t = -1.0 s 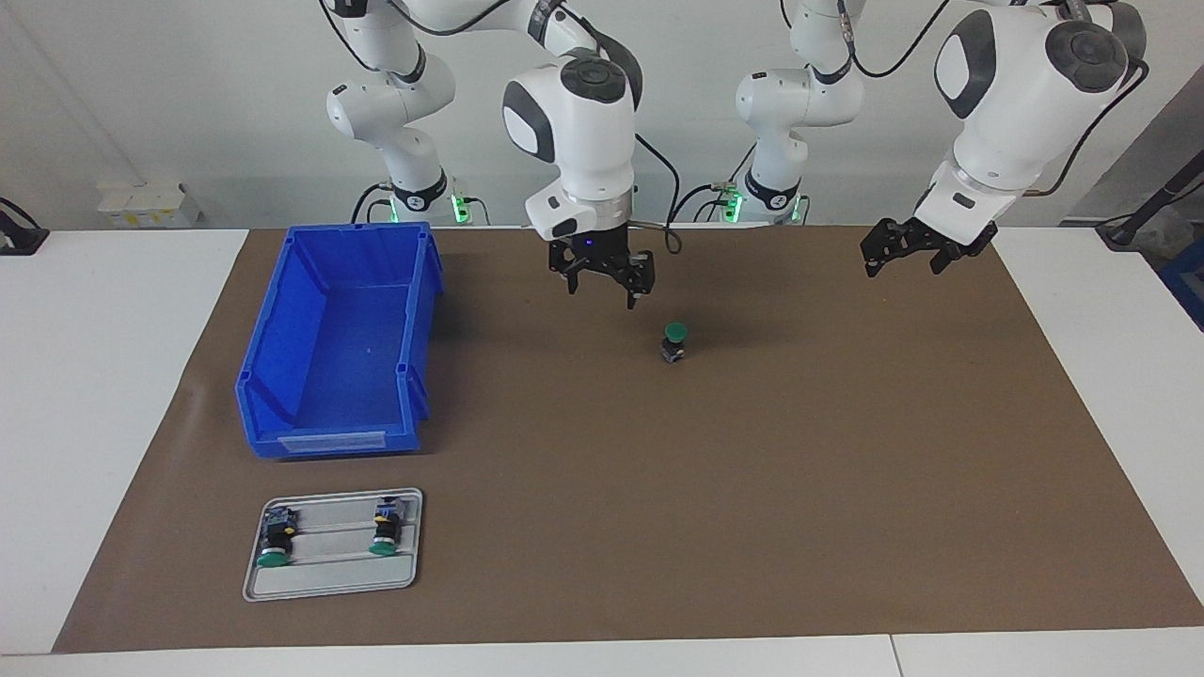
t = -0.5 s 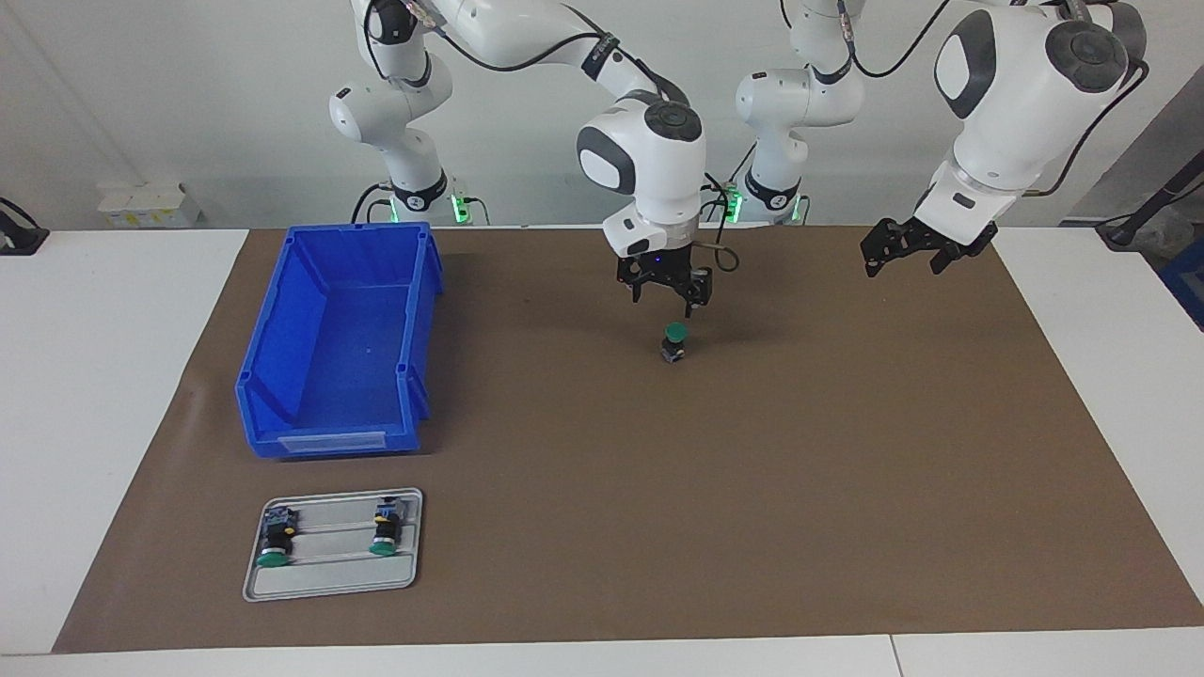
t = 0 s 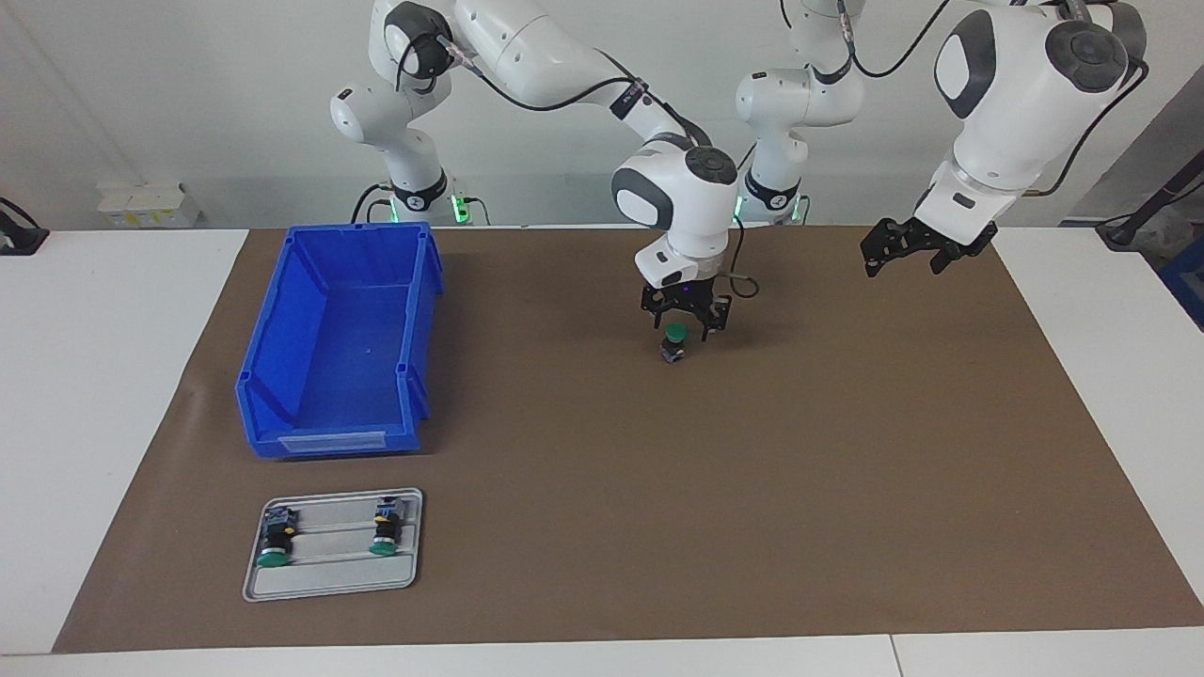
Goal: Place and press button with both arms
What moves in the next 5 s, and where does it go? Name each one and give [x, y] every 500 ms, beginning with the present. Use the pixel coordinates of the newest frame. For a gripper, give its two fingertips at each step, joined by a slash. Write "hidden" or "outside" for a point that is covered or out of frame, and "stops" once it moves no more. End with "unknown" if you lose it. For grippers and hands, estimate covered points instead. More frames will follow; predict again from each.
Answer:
green push button: [674, 342] [674, 342] [674, 342] [673, 342] [664, 344] [601, 344] [435, 326] [344, 326] [326, 350] [348, 395] [352, 400]
robot's right gripper: [659, 326]/[702, 338] [654, 330]/[692, 344] [656, 336]/[688, 348] [664, 341]/[682, 347] [658, 345]/[675, 351] [564, 342]/[583, 349] [421, 325]/[442, 329] [323, 327]/[346, 326] [323, 367]/[345, 363] [341, 402]/[361, 396] [346, 410]/[366, 404]

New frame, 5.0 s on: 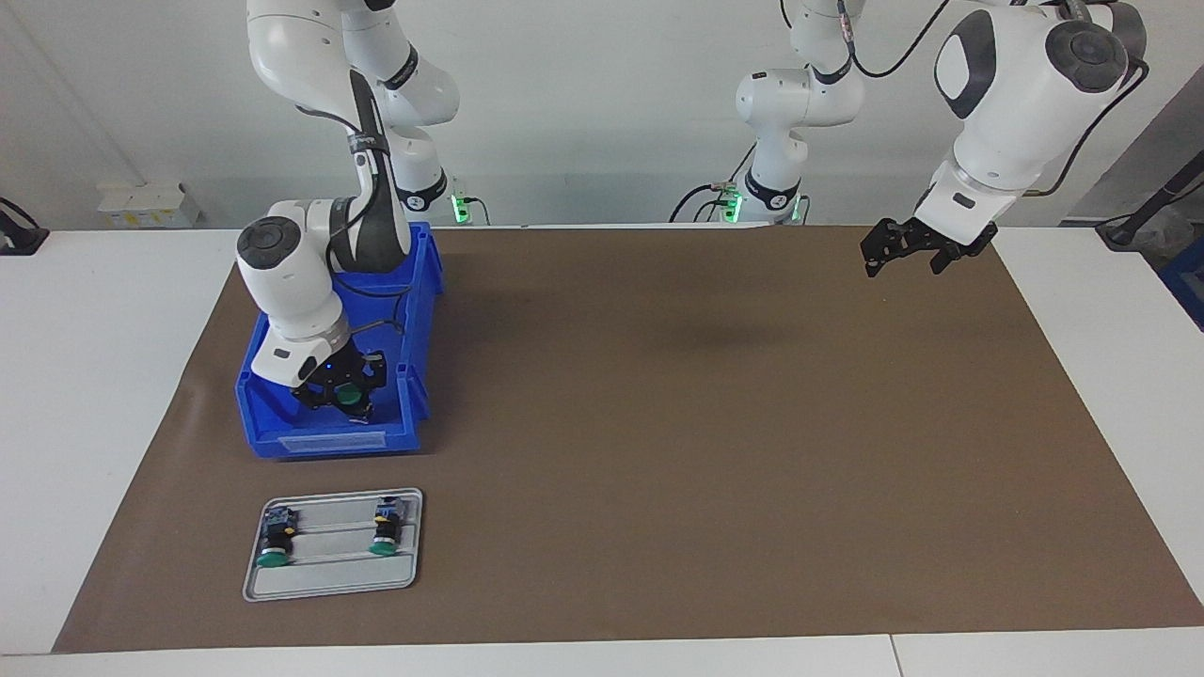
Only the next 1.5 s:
robot's right gripper: [346, 410]/[366, 404] [329, 413]/[381, 398] [317, 370]/[372, 369] [273, 305]/[335, 308]

